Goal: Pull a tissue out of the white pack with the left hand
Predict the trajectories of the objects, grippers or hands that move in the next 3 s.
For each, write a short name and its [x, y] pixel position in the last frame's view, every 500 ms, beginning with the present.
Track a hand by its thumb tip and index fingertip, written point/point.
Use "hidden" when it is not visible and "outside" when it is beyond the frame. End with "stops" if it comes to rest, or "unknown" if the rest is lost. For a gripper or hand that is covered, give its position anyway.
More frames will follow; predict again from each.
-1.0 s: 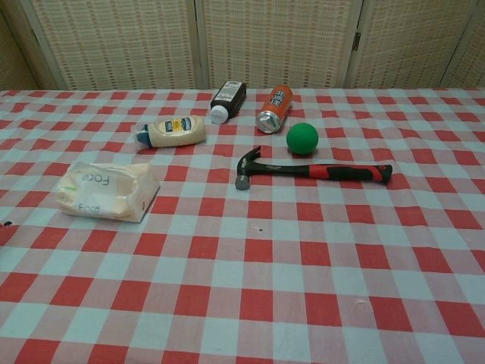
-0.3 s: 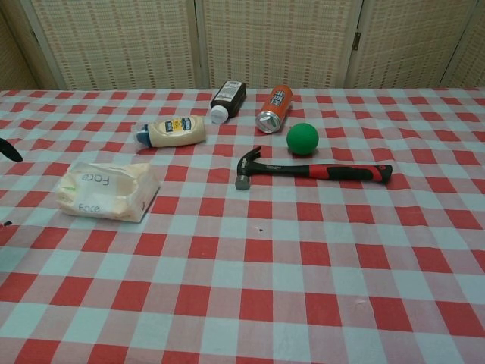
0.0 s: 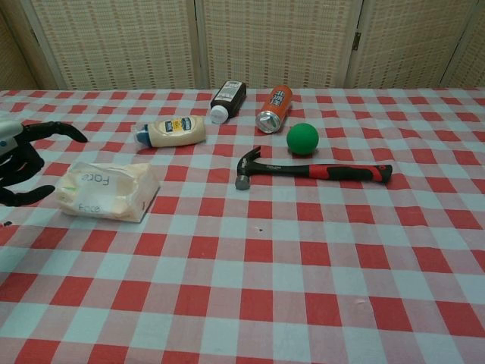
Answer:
white tissue: [105, 170] [105, 170] [106, 168] [86, 163] [44, 157] [14, 171] [2, 194]
left robot hand: [55, 188]/[87, 141] [111, 185]/[129, 159] [123, 162]/[125, 161] [72, 151]/[75, 148] [5, 136]/[9, 134] outside outside

